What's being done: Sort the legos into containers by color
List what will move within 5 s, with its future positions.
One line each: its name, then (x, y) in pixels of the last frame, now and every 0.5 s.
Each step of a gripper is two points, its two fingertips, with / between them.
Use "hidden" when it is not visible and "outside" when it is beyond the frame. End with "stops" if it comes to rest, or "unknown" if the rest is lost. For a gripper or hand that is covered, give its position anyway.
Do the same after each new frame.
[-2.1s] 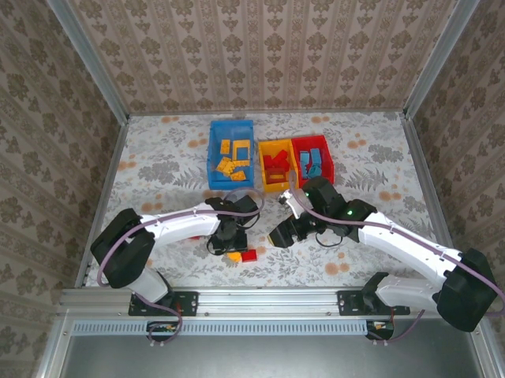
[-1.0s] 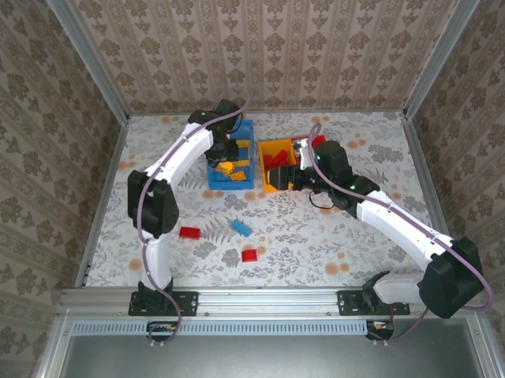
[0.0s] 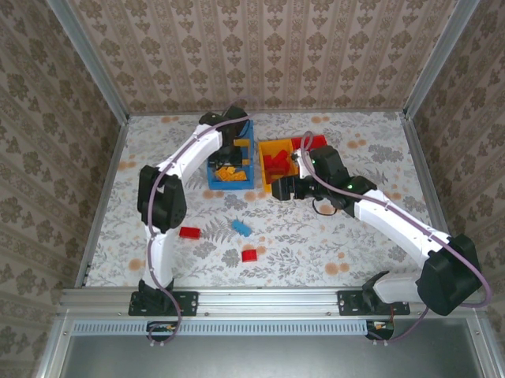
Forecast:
blue lego brick: (241, 228) (241, 228) (241, 228) hidden hidden (313, 171) (311, 167) hidden (311, 167) stops
long red lego brick: (189, 232) (189, 232) (189, 232) (189, 232) (189, 232) (189, 232) (189, 232) (189, 232) (189, 232) (190, 232) (198, 224)
robot's left gripper: (218, 166)/(233, 167) (199, 169)/(219, 167) (175, 211)/(194, 207) (178, 215)/(196, 212) (210, 193)/(226, 191) (258, 166)/(273, 166) (271, 167)/(287, 170) (252, 172)/(270, 174) (183, 240)/(199, 224) (186, 242)/(196, 227) (190, 228)/(196, 222)
robot's right gripper: (272, 188)/(289, 184) (255, 218)/(272, 205) (241, 236)/(254, 221) (240, 231)/(245, 225) (274, 194)/(279, 191) (308, 161)/(314, 161) (305, 159)/(315, 160) (302, 169)/(320, 167) (248, 228)/(260, 210) (245, 234)/(256, 215) (246, 224)/(259, 207)

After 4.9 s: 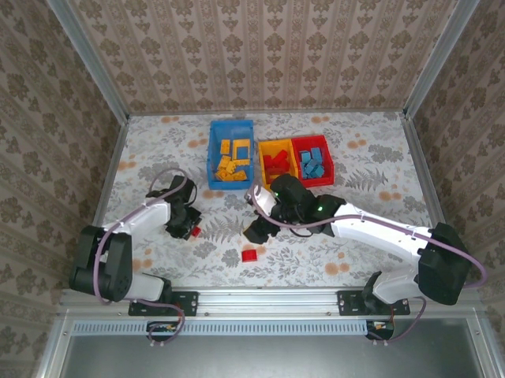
long red lego brick: (191, 229) (226, 202) (261, 174) (272, 163) stops
short red lego brick: (249, 255) (249, 255) (249, 255) (249, 255) (249, 255) (249, 255) (249, 255) (249, 255) hidden hidden (275, 160)
robot's left gripper: (189, 234)/(195, 227) (245, 164)/(253, 162) (278, 154)/(286, 154) (273, 160)/(286, 159) (262, 148)/(275, 146) (195, 206)/(210, 202) (182, 220)/(197, 216) (181, 225)/(196, 220) (195, 213)/(211, 208) (226, 159)/(244, 155) (239, 153)/(257, 150)
robot's right gripper: (245, 231)/(256, 213) (285, 175)/(304, 172) (301, 171)/(320, 173) (302, 180)/(321, 181) (278, 221)/(294, 206) (265, 268)/(268, 242) (255, 266)/(257, 243) (247, 262)/(248, 249) (254, 231)/(258, 224) (267, 162)/(275, 160) (267, 152)/(275, 152)

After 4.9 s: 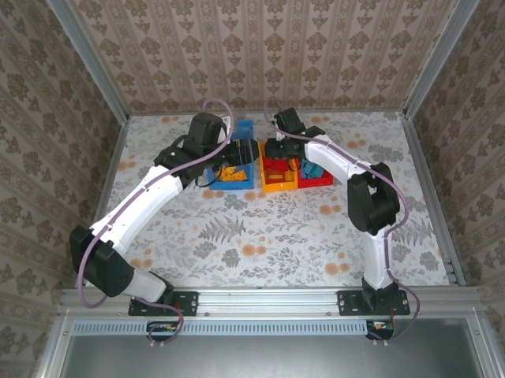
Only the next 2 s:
robot's left gripper: (239, 153)/(257, 150) (248, 147)/(266, 146) (206, 146)/(233, 138) (141, 184)/(171, 176) (147, 188)/(175, 186)
robot's right gripper: (269, 153)/(277, 153) (264, 153)/(278, 153) (286, 141)/(314, 143) (354, 188)/(383, 196) (344, 174)/(371, 178)

